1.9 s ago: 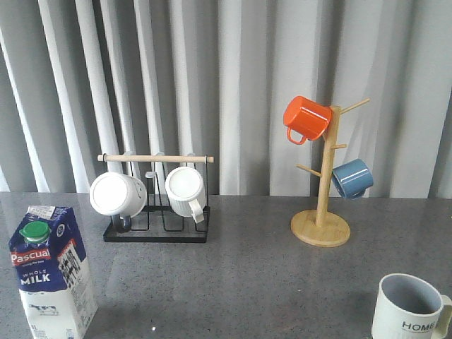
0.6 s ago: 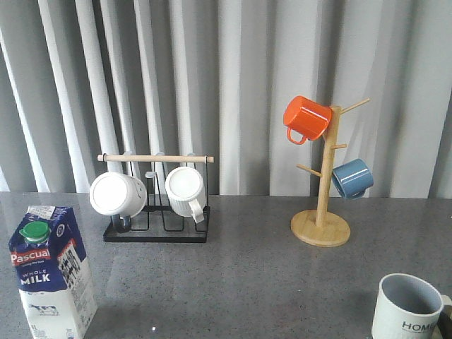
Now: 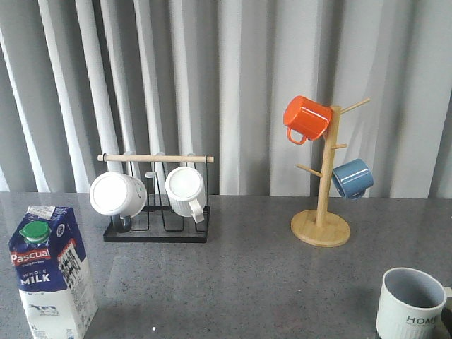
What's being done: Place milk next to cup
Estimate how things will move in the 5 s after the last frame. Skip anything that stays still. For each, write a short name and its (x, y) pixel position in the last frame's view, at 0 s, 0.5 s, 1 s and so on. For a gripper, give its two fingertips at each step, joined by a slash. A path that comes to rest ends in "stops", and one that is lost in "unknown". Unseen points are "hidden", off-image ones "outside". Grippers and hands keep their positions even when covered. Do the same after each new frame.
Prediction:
white HOME mug: (415, 306) (387, 289) (320, 288) (266, 291) (266, 295) stops
robot's right gripper: outside (436, 297)/(438, 297) (337, 278)/(339, 277) (309, 299)/(311, 298) (309, 301)/(311, 301) (303, 297)/(319, 294) (318, 318)/(337, 312) (346, 280)/(366, 270) outside outside outside

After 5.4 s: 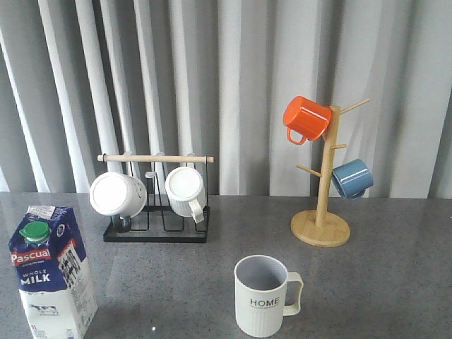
blue and white milk carton: (54, 275) (54, 275) (54, 275) (54, 275) (54, 275) (54, 275) (54, 275) (52, 271) (50, 256) (54, 236) (103, 205)
robot's left gripper: outside outside outside outside/(28, 245) (5, 221)/(57, 224) (5, 230)/(56, 228) (22, 237)/(71, 236) (36, 245)/(64, 244) (36, 239)/(60, 238) (32, 202)/(57, 201) (86, 166)/(110, 165)

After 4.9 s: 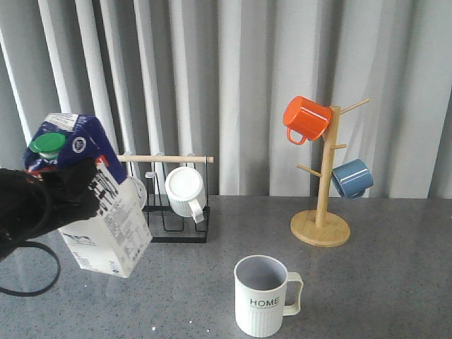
blue and white milk carton: (88, 194) (183, 260) (176, 265) (189, 260) (191, 273) stops
robot's left gripper: (69, 162)/(93, 160) (171, 225)/(194, 227) (160, 237)/(184, 236) (169, 230)/(194, 228) (179, 246)/(203, 244) (177, 242)/(201, 238) (169, 238)/(193, 233) (171, 242)/(195, 237) (176, 244)/(201, 243) stops

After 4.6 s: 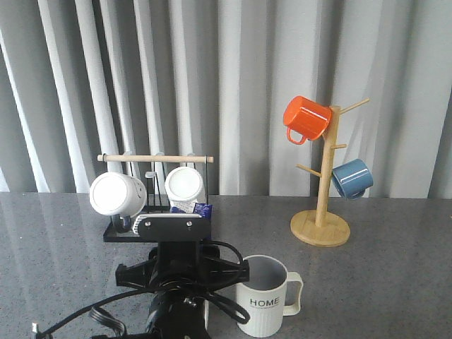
robot's left gripper: (179, 244)/(203, 243) (179, 245)/(203, 243) (171, 254)/(214, 250) (159, 208)/(207, 204) (113, 103)/(115, 103) (37, 67)/(37, 67) (84, 65)/(84, 65) outside outside outside outside

